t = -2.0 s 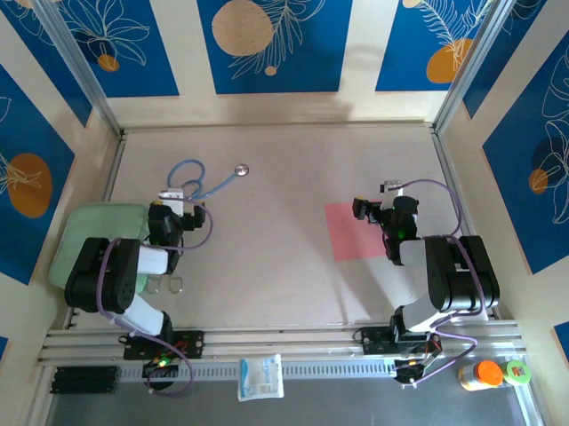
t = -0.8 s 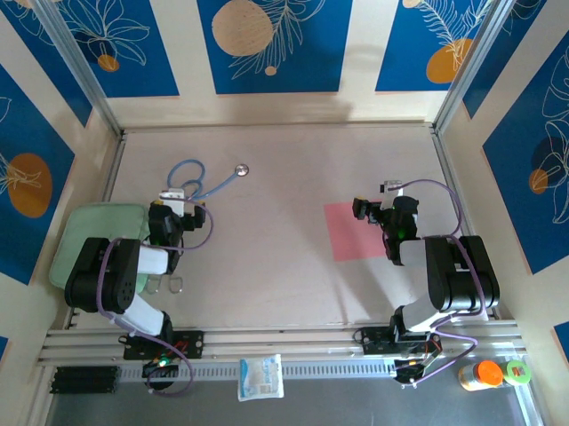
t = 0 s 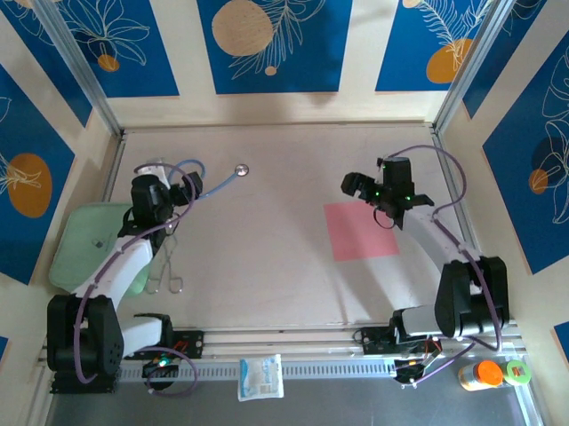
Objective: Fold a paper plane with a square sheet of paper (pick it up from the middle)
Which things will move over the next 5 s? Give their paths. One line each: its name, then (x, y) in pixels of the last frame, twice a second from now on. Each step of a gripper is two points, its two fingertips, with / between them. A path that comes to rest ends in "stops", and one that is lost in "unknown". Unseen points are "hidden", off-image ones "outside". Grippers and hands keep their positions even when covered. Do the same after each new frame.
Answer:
pink square paper sheet: (361, 230) (360, 230) (342, 233) (296, 233) (294, 233) (293, 233) (282, 243) (277, 247) stops
robot's left gripper: (165, 184)/(194, 175) (193, 206)/(215, 195) (203, 212)/(224, 200) (208, 216)/(229, 203) (227, 219)/(250, 209) (233, 221)/(256, 211) (234, 227)/(259, 217) (256, 231)/(287, 233) (266, 237)/(293, 241) (267, 243)/(293, 246) (268, 243)/(292, 245)
robot's right gripper: (350, 183)/(376, 194) (349, 213)/(374, 230) (329, 225)/(351, 246) (292, 205)/(313, 226) (303, 208)/(322, 216) (298, 211)/(318, 219) (291, 221)/(309, 235) (322, 197)/(345, 214) (334, 200)/(356, 218) stops

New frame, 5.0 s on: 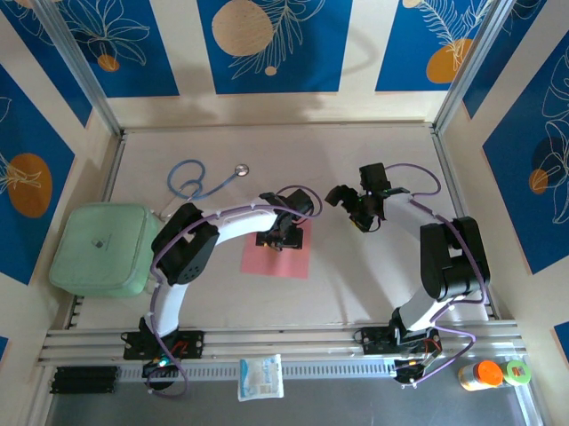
pink square paper sheet: (277, 247) (276, 246) (279, 227) (288, 229) (281, 237) stops
robot's left gripper: (268, 243)/(292, 245) (271, 243)/(289, 245) (278, 225)/(287, 223) (279, 225)/(287, 221) (271, 237)/(278, 235) (269, 237)/(275, 235) (268, 238)/(276, 235) (258, 246)/(275, 241) stops
robot's right gripper: (331, 203)/(353, 221) (332, 203)/(353, 220) (328, 198)/(347, 215) (318, 196)/(333, 210) (311, 206)/(323, 216) (294, 224)/(298, 227) (289, 233)/(290, 234) (289, 233)/(290, 233) (290, 220)/(297, 224) (308, 220)/(315, 225) (307, 221)/(315, 226)

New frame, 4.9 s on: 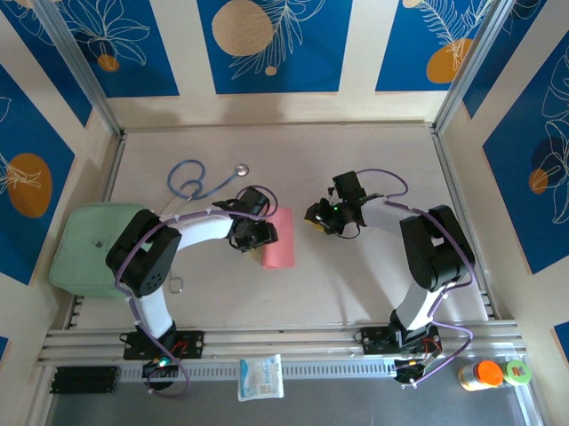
robot's left gripper: (257, 248)/(273, 243) (256, 248)/(273, 244) (256, 249)/(273, 245) (256, 249)/(272, 245) (256, 250)/(272, 245) (256, 250)/(272, 246) (257, 245)/(274, 241) (273, 234)/(281, 233) (280, 236)/(283, 235) (273, 240)/(275, 239) (268, 241)/(270, 240)
robot's right gripper: (307, 220)/(315, 225) (305, 223)/(312, 228) (301, 226)/(308, 231) (291, 229)/(298, 232) (286, 231)/(291, 234) (286, 235)/(290, 237) (289, 237)/(291, 238) stops

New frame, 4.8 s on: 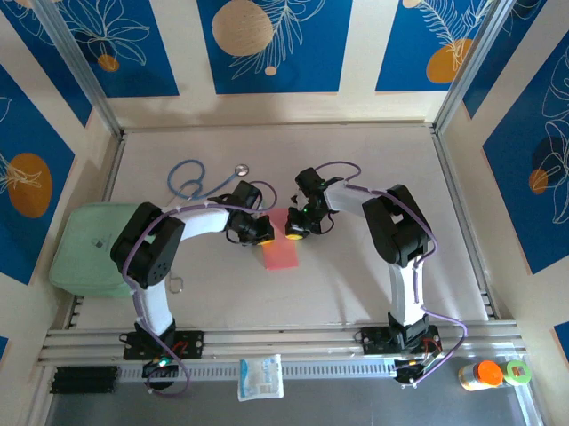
robot's left gripper: (270, 240)/(272, 239) (262, 243)/(263, 242) (274, 236)/(276, 235) (262, 237)/(264, 236) (274, 226)/(276, 225) (261, 227)/(262, 226) (265, 220)/(266, 219) (259, 222)/(260, 222) (256, 211)/(256, 211) (255, 213)/(256, 212) (260, 213)/(260, 213)

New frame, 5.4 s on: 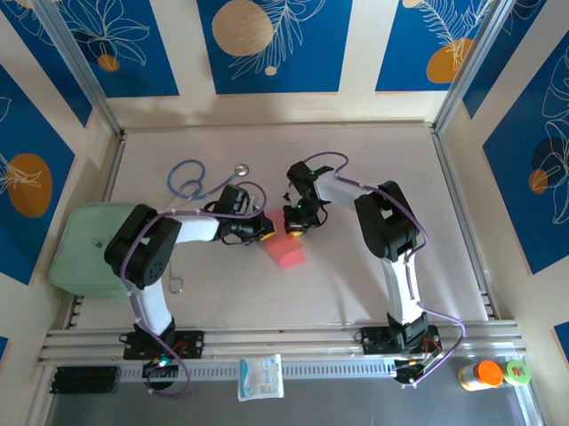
robot's left gripper: (275, 233)/(276, 232) (279, 249)/(279, 249) (275, 243)/(276, 242) (277, 252)/(278, 251) (273, 261)/(274, 261) (277, 241)/(277, 240) (275, 251)/(275, 251) (260, 267)/(261, 267) (274, 261)/(275, 261) (265, 268)/(266, 268) (270, 233)/(276, 231)
robot's right gripper: (292, 235)/(293, 235) (293, 235)/(293, 235) (293, 235)/(293, 235) (293, 236)/(294, 236) (293, 236)/(294, 236) (294, 236)/(294, 236) (294, 236)/(294, 236) (294, 236)/(294, 236) (294, 236)/(294, 236) (293, 235)/(294, 235) (299, 223)/(307, 226)

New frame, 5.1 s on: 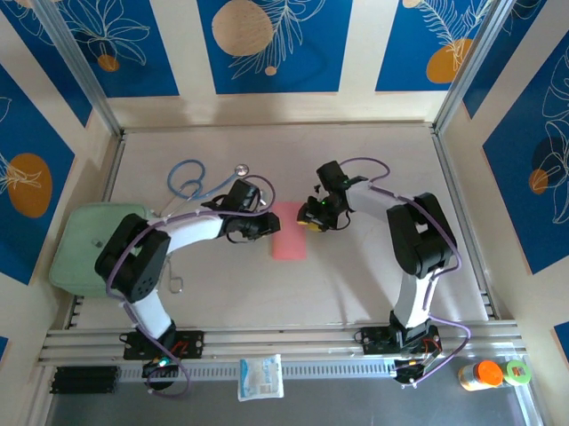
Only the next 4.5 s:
robot's left gripper: (274, 231)/(279, 229) (282, 220)/(287, 218) (279, 220)/(285, 218) (276, 225)/(279, 224) (275, 226)/(278, 225) (275, 226)/(277, 225) (275, 226)/(277, 225) (275, 226)/(278, 225) (275, 218)/(279, 216) (275, 225)/(277, 224)
robot's right gripper: (302, 222)/(311, 227) (310, 228)/(323, 236) (309, 227)/(320, 234) (306, 228)/(318, 235) (300, 239)/(311, 246) (299, 248)/(308, 253) (301, 248)/(307, 252) (303, 246)/(305, 247) (306, 247)/(306, 247) (294, 242)/(294, 243)

